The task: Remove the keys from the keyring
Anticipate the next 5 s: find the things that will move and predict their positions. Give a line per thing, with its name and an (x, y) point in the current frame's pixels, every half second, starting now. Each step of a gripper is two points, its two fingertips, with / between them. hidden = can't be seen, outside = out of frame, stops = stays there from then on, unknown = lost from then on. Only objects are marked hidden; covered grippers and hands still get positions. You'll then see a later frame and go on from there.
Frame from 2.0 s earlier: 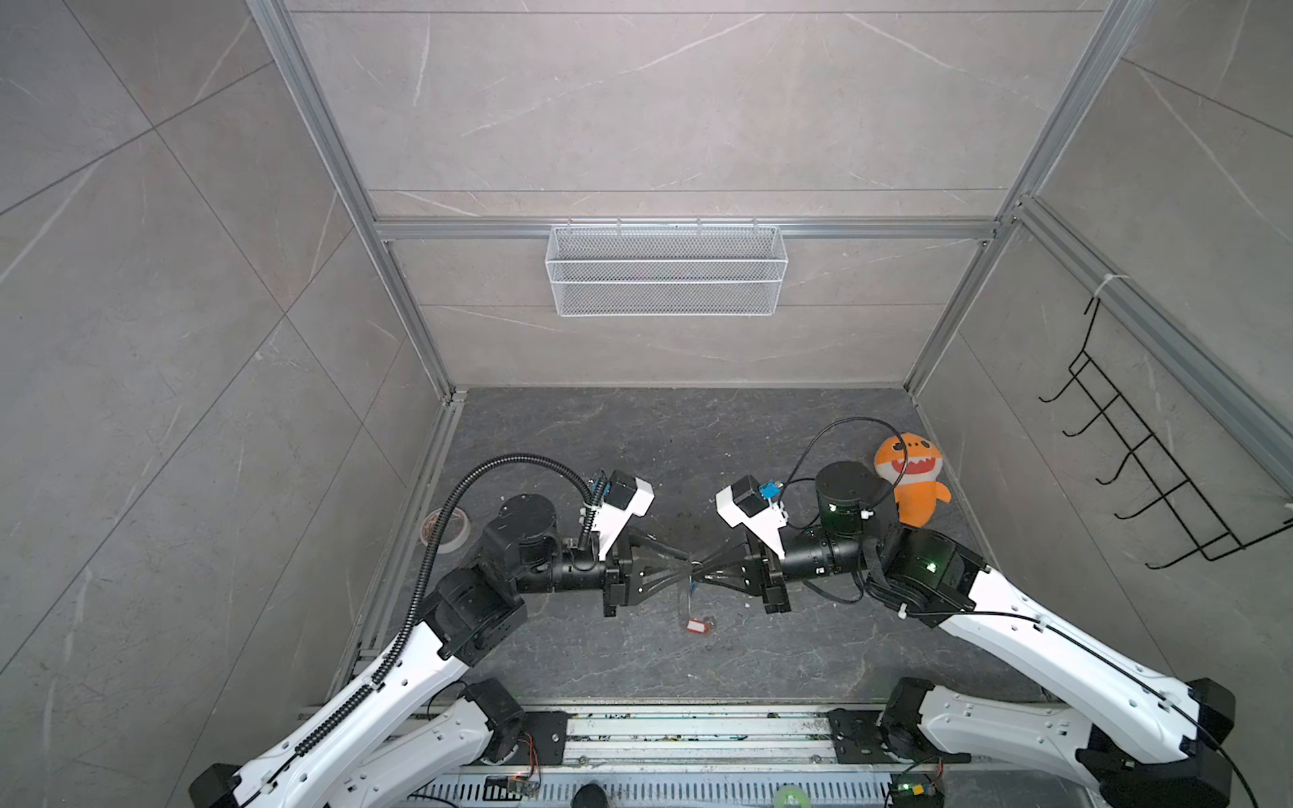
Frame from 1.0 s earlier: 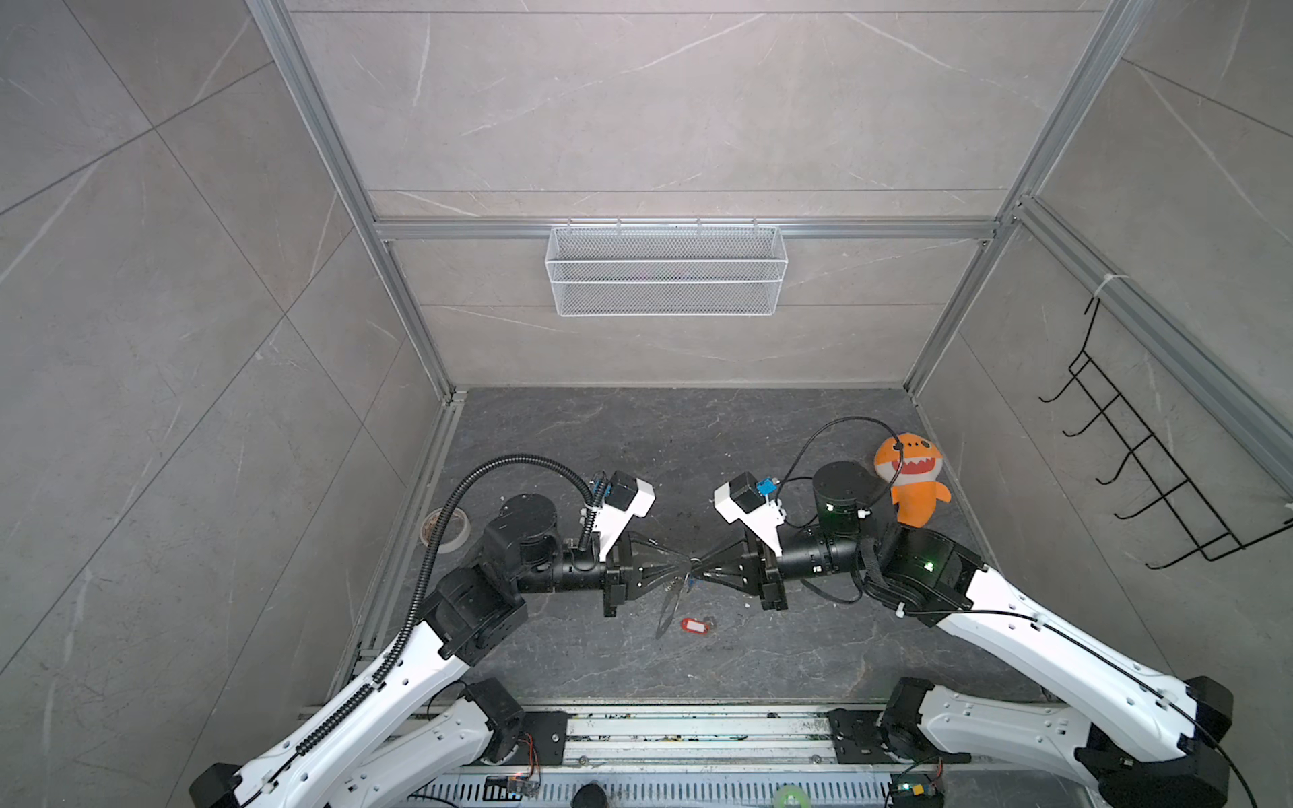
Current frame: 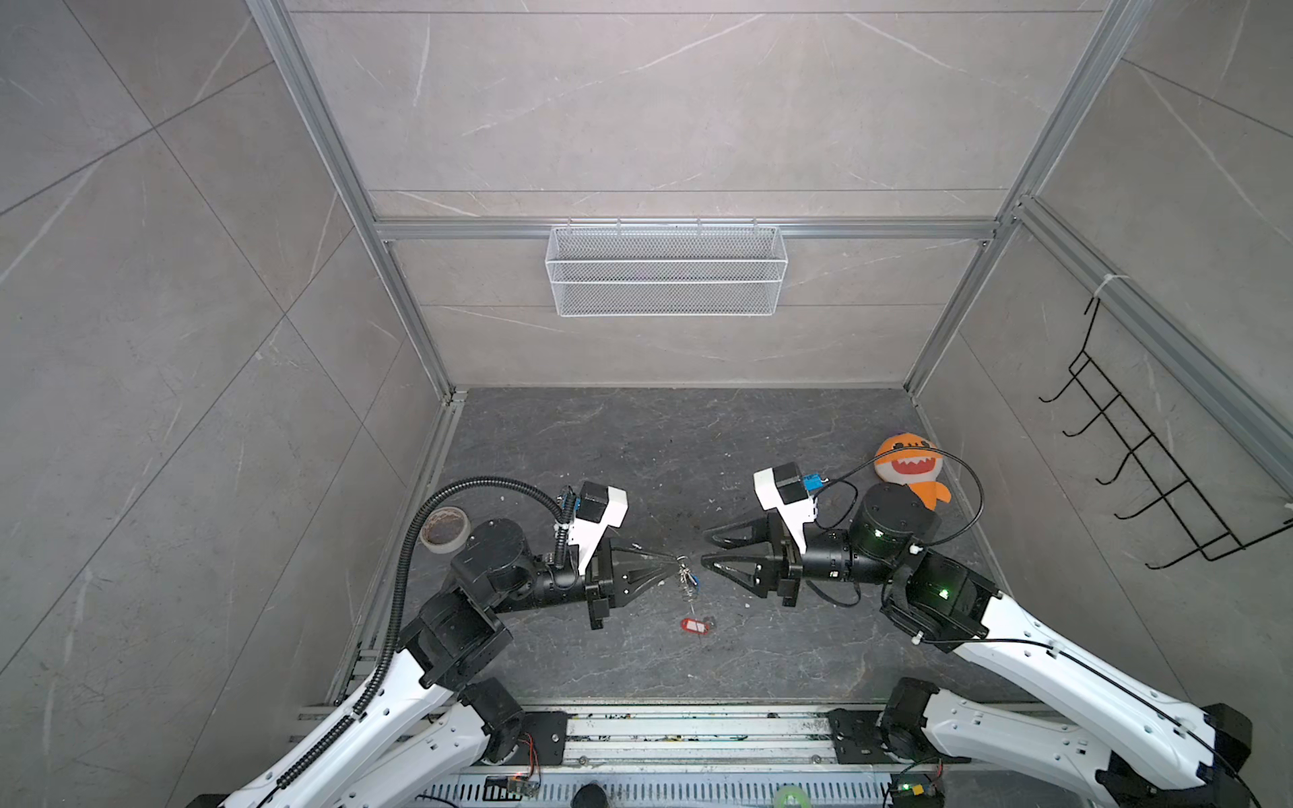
flat metal keyring holder: (687, 592) (682, 591) (674, 595) (680, 591) (686, 593) (691, 605) (691, 615) (687, 623) stops
left gripper: (679, 560)/(679, 566) (673, 553)/(673, 559) (676, 551)/(676, 557) (677, 548)/(677, 555) (677, 554)/(677, 560) (677, 569)/(677, 575) (678, 582)/(678, 589) (679, 589)/(679, 595) (669, 583)/(669, 589) stops
right gripper: (701, 562)/(707, 535) (690, 575)/(697, 553) (680, 578)/(684, 562) (686, 566)/(688, 560) (694, 565)/(696, 559) (699, 569)/(701, 562) (693, 581)/(695, 575) (686, 591)/(688, 585) (680, 595)/(682, 588) (679, 600)/(682, 584) (690, 601)/(696, 570)

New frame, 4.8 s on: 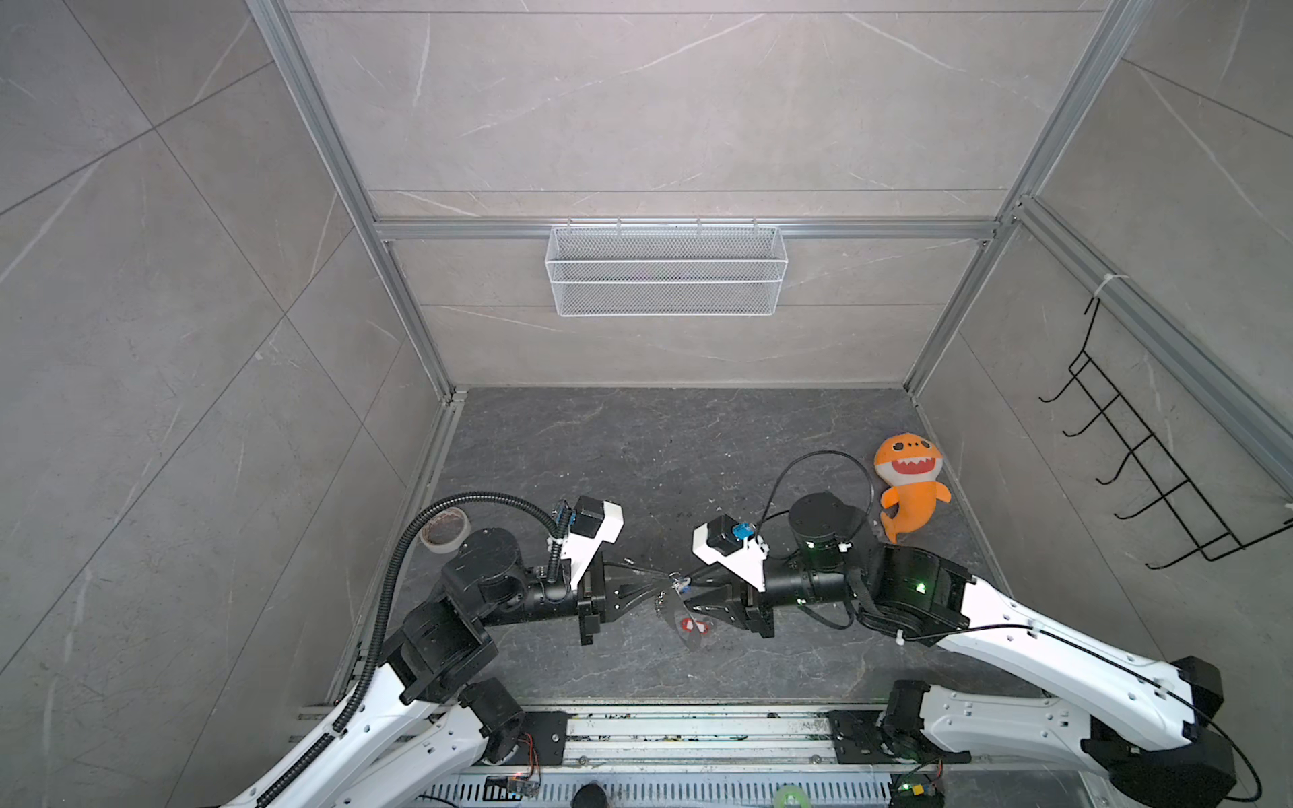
flat metal keyring holder: (681, 616) (675, 628) (676, 631) (670, 627) (669, 627) (671, 631) (682, 646) (681, 645) (694, 625) (670, 629) (665, 623)
key with blue tag: (683, 582) (683, 596) (681, 609) (690, 613) (695, 614) (713, 622) (719, 632) (717, 630) (715, 621) (705, 615) (686, 609)
left gripper: (673, 576)/(673, 582) (669, 588)/(669, 594) (670, 589)/(670, 595) (669, 584)/(669, 590) (668, 579)/(667, 595) (667, 573)/(679, 601) (677, 585)/(684, 610) (685, 591)/(687, 611) (685, 594)/(685, 604) (673, 586)/(673, 594) (669, 582)/(669, 589)
right gripper: (683, 604)/(689, 578) (699, 598)/(705, 562) (678, 596)/(683, 569) (673, 596)/(674, 587) (673, 598)/(673, 592) (686, 611)/(686, 605) (691, 620)/(691, 614) (688, 619)/(688, 612) (686, 611)/(686, 605) (680, 603)/(680, 597) (689, 608)/(689, 591)

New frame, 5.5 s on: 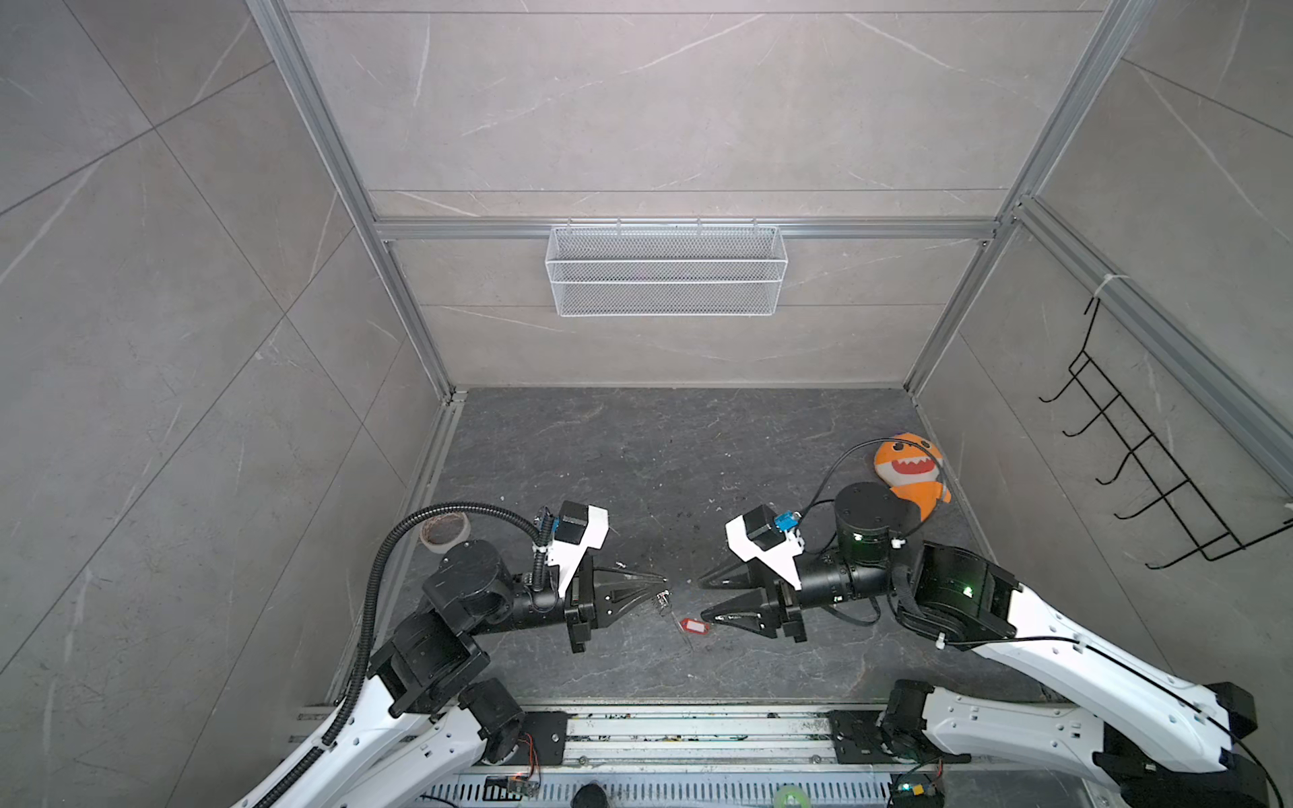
flat metal keyring holder: (665, 614) (655, 620) (648, 621) (650, 617) (667, 622) (673, 630) (673, 634) (658, 630) (657, 616) (644, 614) (617, 611)
left gripper: (667, 580)/(667, 586) (659, 576)/(659, 582) (655, 572)/(655, 579) (654, 569)/(656, 579) (651, 566)/(661, 588) (673, 588)/(673, 596) (677, 588)/(675, 596) (667, 582)/(666, 589) (655, 571)/(655, 578) (653, 564)/(653, 570) (653, 557)/(653, 563)
right gripper: (701, 616)/(701, 584) (676, 601)/(676, 575) (659, 590)/(659, 572) (658, 587)/(658, 578) (665, 594)/(665, 588) (677, 604)/(677, 596) (677, 602)/(677, 596) (671, 598)/(675, 576) (663, 588)/(664, 572) (655, 584)/(655, 578) (646, 580)/(646, 574)

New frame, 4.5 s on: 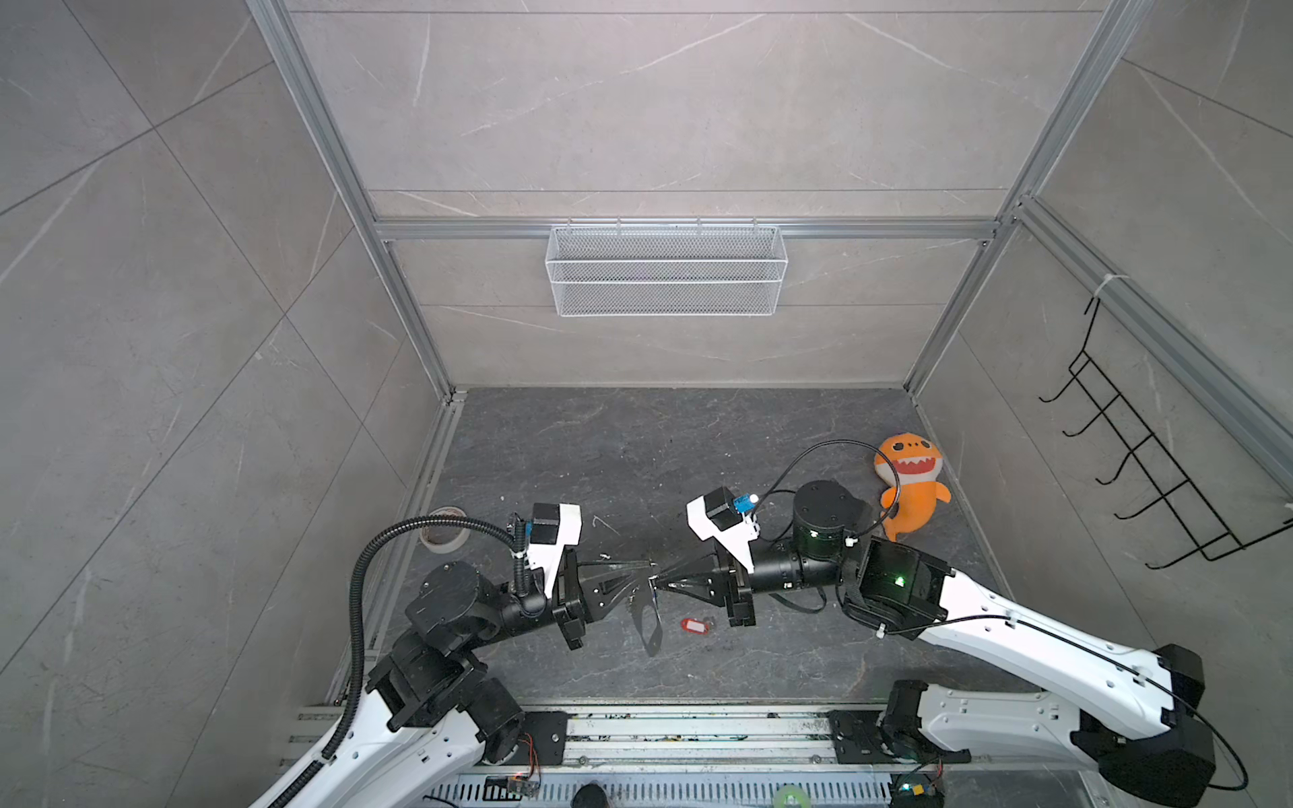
flat metal keyring holder: (644, 614) (617, 611) (620, 602) (628, 583) (627, 582) (614, 608) (609, 601) (613, 570) (626, 572) (635, 563) (628, 598)
key with blue tag: (655, 594) (644, 592) (651, 593) (688, 581) (722, 589) (734, 591) (742, 594) hidden hidden (743, 596) (743, 596)
left gripper: (653, 564)/(653, 570) (653, 557)/(653, 563) (643, 554)/(643, 560) (620, 552)/(620, 558) (608, 551)/(608, 558) (607, 553)/(607, 559) (606, 552)/(606, 558) (609, 540)/(609, 546) (605, 534)/(609, 542) (579, 523)/(612, 543) (558, 521)/(597, 543)
right gripper: (655, 584)/(655, 578) (646, 580)/(646, 574) (654, 584)/(654, 578) (687, 572)/(688, 568) (722, 585)/(723, 580) (743, 597)/(744, 586) (749, 583)/(728, 553) (661, 588)/(672, 550) (611, 582)/(634, 549) (632, 546)/(634, 540) (629, 573)/(633, 564)

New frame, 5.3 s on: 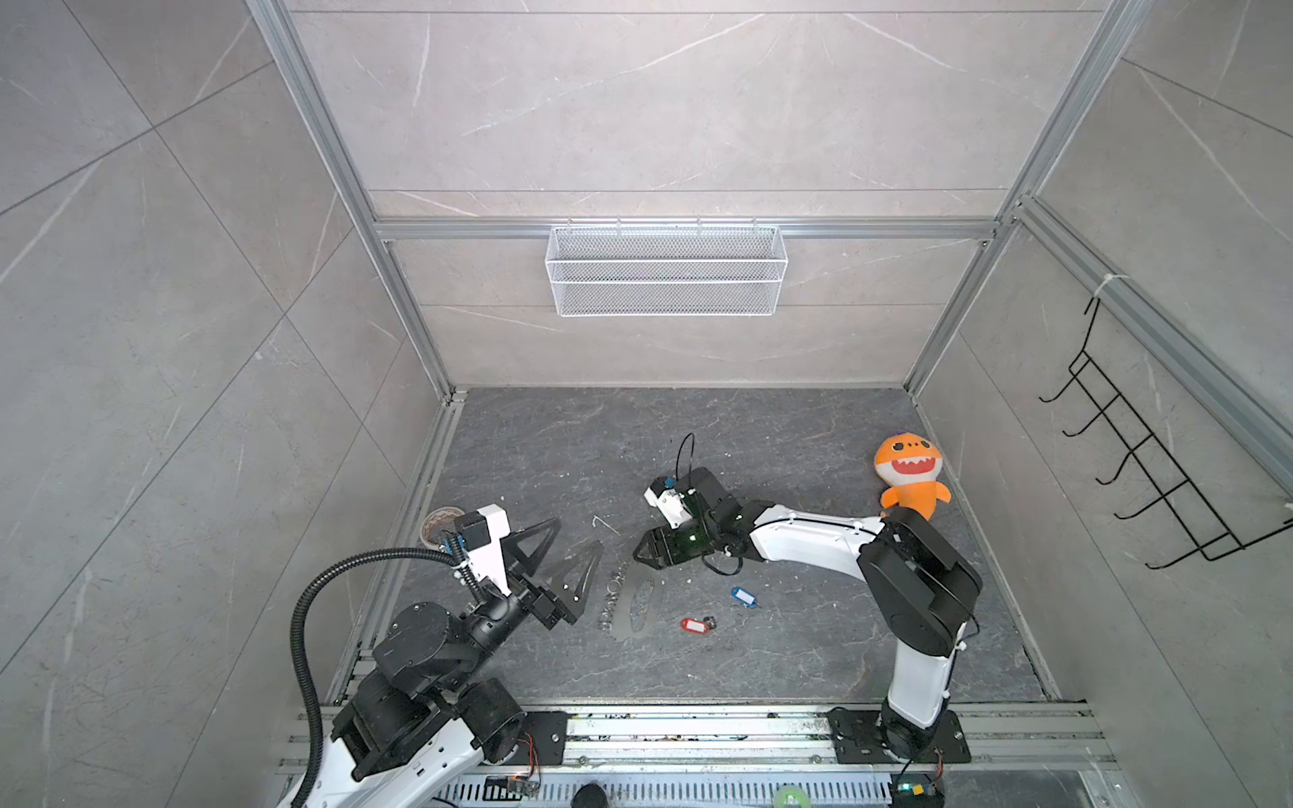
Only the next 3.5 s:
left gripper: (560, 521)/(600, 543) (596, 501)/(620, 501) (571, 489)/(585, 490) (527, 497)/(537, 503) (530, 503)/(539, 510) stops
right gripper: (634, 558)/(646, 537) (706, 551)/(689, 515) (744, 545)/(722, 500) (758, 541)/(742, 493) (759, 537)/(749, 489) (777, 529)/(775, 486) (821, 521)/(829, 488) (812, 531)/(818, 497)

